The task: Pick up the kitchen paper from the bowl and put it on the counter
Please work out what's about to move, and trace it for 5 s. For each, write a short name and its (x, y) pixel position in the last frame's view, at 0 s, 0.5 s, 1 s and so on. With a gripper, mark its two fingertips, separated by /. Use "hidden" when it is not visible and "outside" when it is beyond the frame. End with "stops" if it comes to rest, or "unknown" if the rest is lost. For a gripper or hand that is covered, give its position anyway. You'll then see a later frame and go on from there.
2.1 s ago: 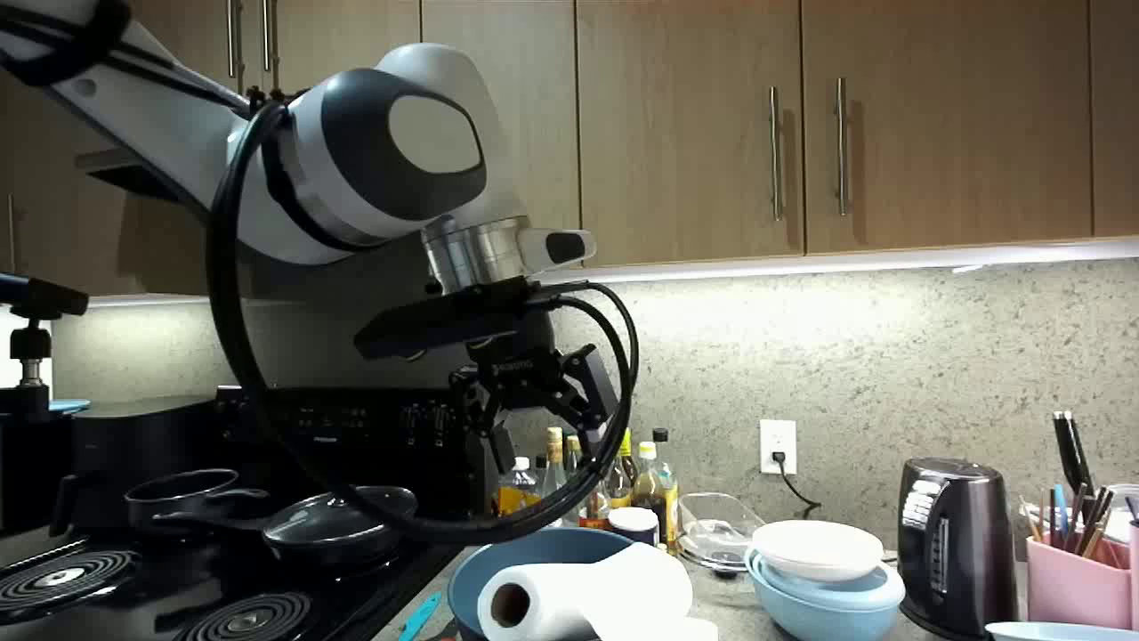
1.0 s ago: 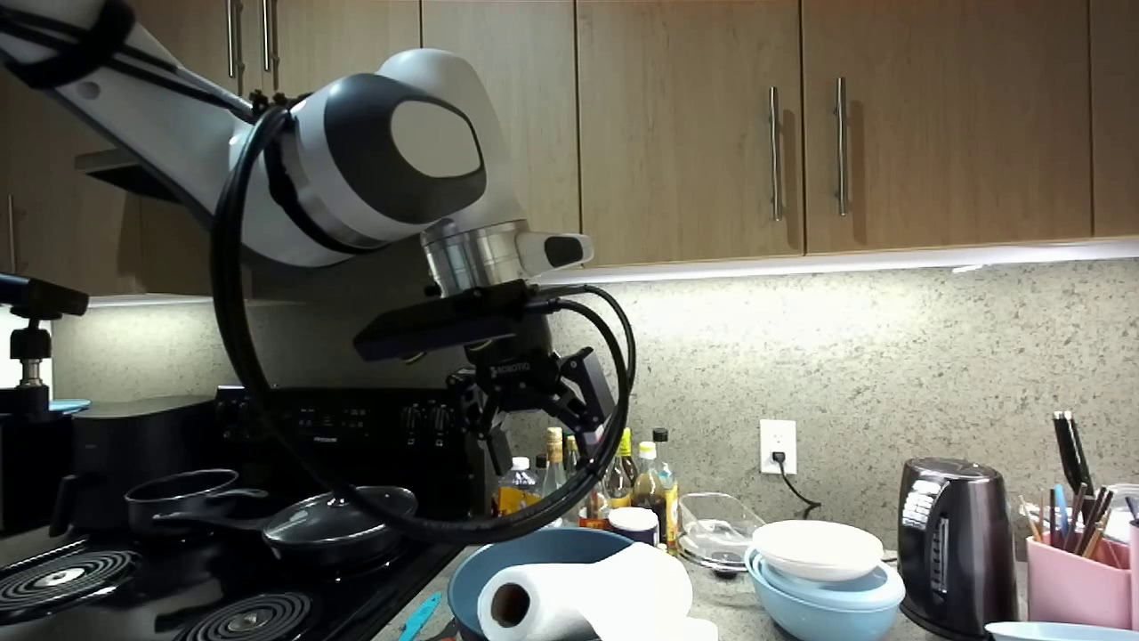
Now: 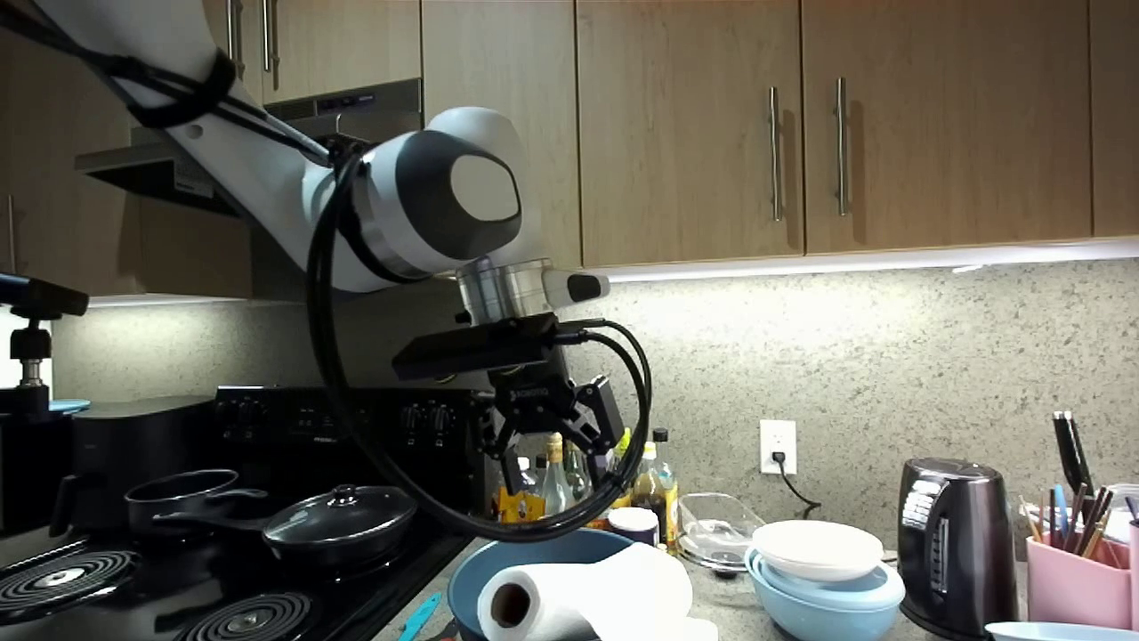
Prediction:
gripper: (599, 490)/(521, 491) (594, 502)/(519, 503) (619, 468)/(549, 480) (612, 378)/(560, 395) (615, 375)/(564, 392) (629, 402)/(577, 414) (633, 487)/(581, 483) (625, 499)/(575, 492) (600, 513)/(554, 503) (557, 555)/(519, 534) (533, 566)/(505, 539)

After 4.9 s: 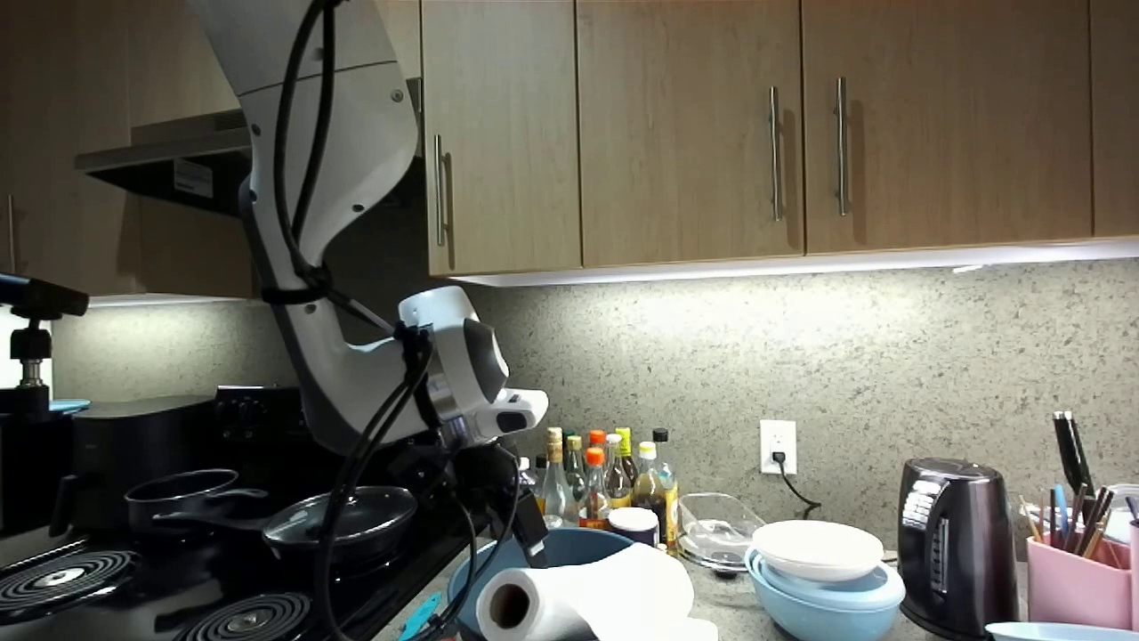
gripper: (538, 565)/(507, 540) (510, 565)/(487, 539) (471, 569)/(455, 540) (469, 569)/(453, 540) (470, 583)/(455, 549) (464, 609)/(450, 570) (527, 592)/(498, 562) (545, 579)/(512, 554) (543, 579)/(510, 553) (520, 583)/(491, 549) (494, 591)/(469, 553)

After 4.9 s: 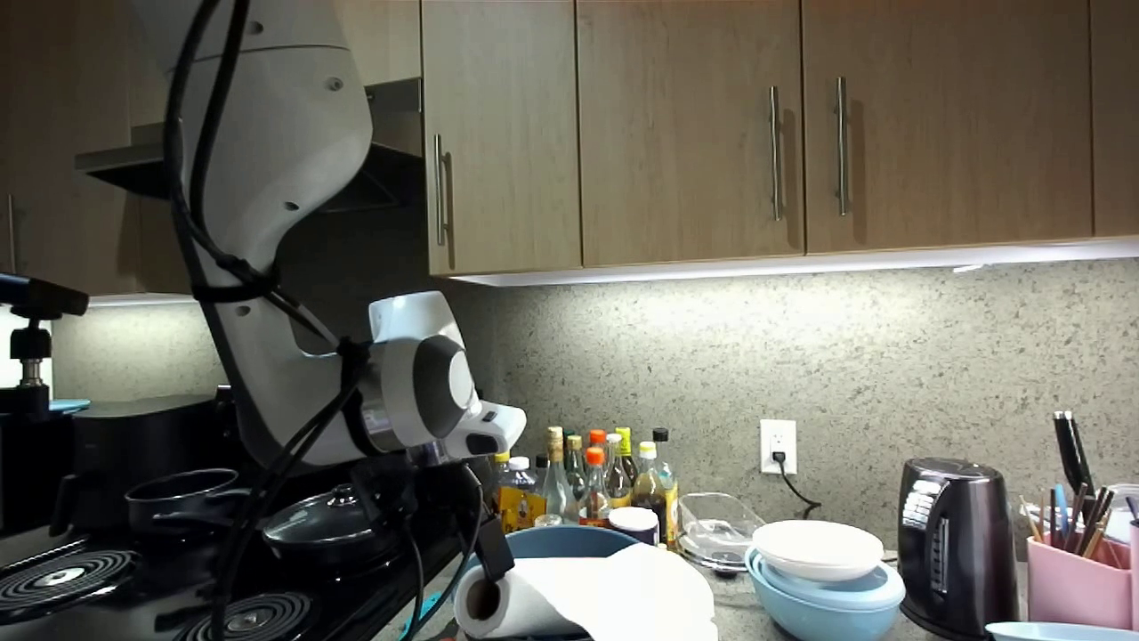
gripper: (498, 590)/(471, 552) (496, 589)/(470, 551) (494, 573)/(466, 539) (480, 560)/(451, 529) (467, 568)/(438, 536) (449, 578)/(420, 546) (452, 577)/(422, 545) (453, 581)/(425, 546) (461, 596)/(437, 558) (483, 601)/(456, 562) (491, 608)/(462, 571)

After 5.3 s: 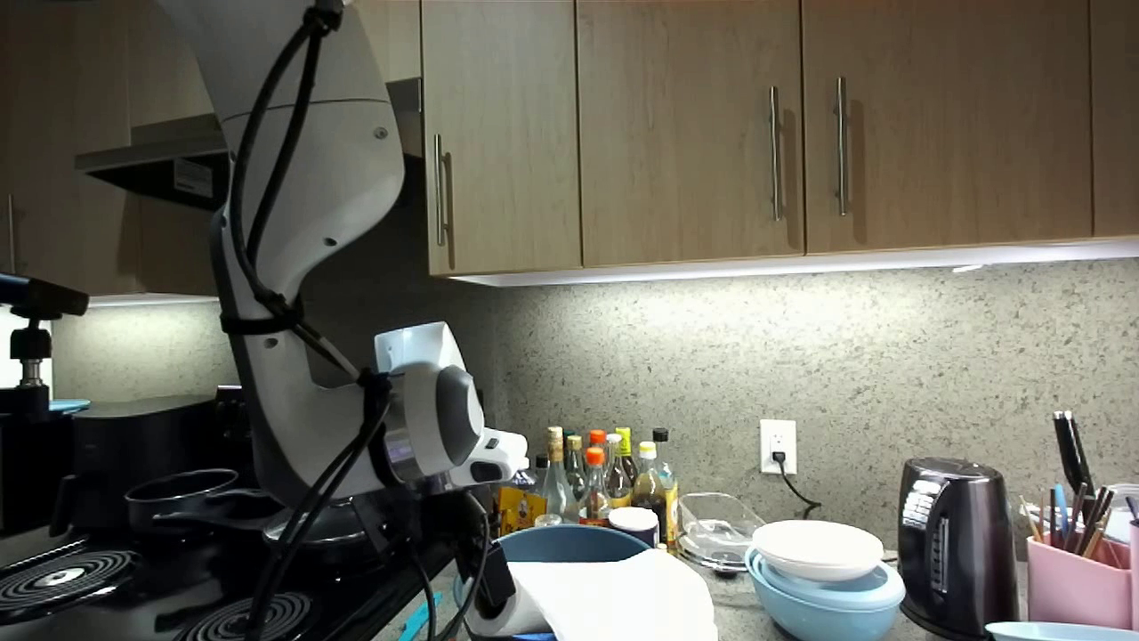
white kitchen paper roll: (582, 598) (588, 594) (590, 588) (585, 572) (575, 562) (568, 561) (558, 561) (551, 571) stops
gripper: (498, 615)/(471, 579) (500, 608)/(487, 590) (499, 593)/(494, 587) (505, 551)/(501, 548) (500, 534)/(496, 531) (498, 542)/(496, 540) (477, 522)/(475, 519) (470, 499)/(460, 494) (468, 498)/(450, 489) stops

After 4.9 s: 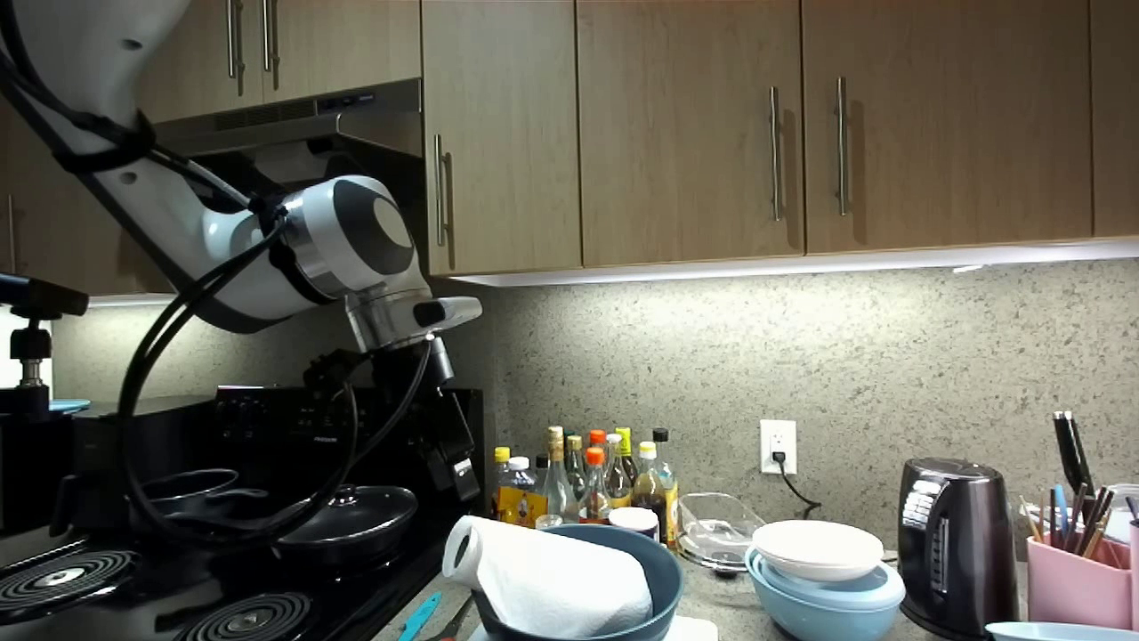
gripper: (469, 495)/(449, 486) (440, 553)/(419, 542) (425, 580)/(404, 575) (474, 567)/(443, 575) (505, 554)/(464, 564) (510, 537)/(467, 551) (505, 528)/(461, 543) (514, 551)/(470, 564) (513, 538)/(469, 554) (509, 513)/(465, 532) (509, 513)/(465, 532)

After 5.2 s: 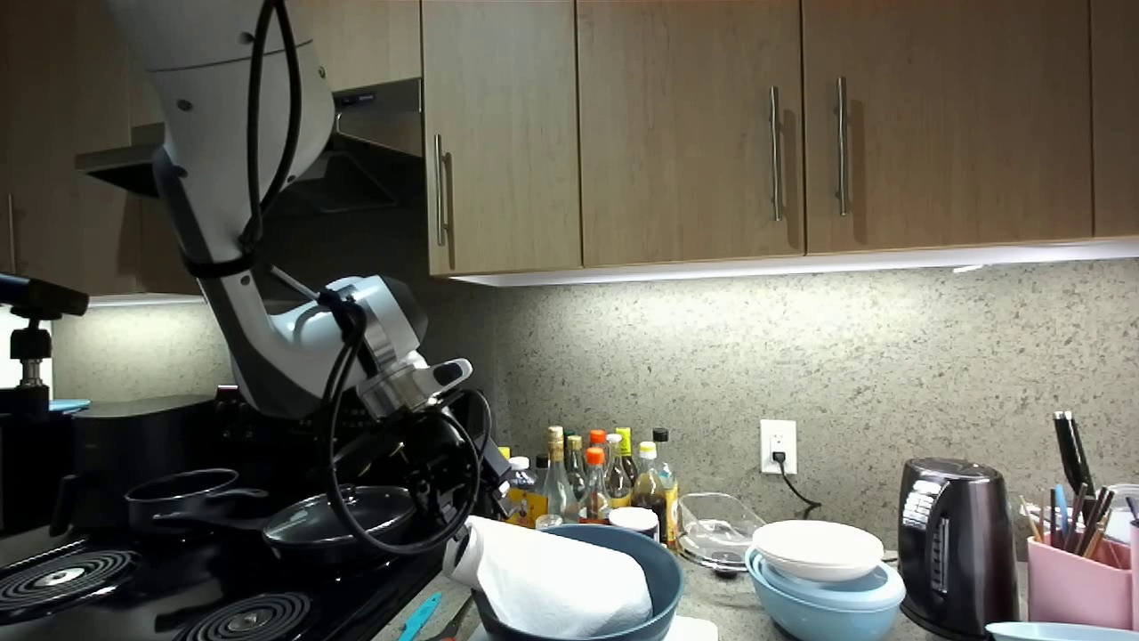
gripper: (509, 514)/(466, 533) (514, 532)/(470, 551) (514, 526)/(471, 544) (503, 507)/(462, 526) (493, 510)/(452, 532) (493, 550)/(450, 571) (512, 538)/(470, 561) (510, 531)/(468, 553) (503, 525)/(463, 551) (499, 517)/(459, 541) (506, 526)/(467, 550)

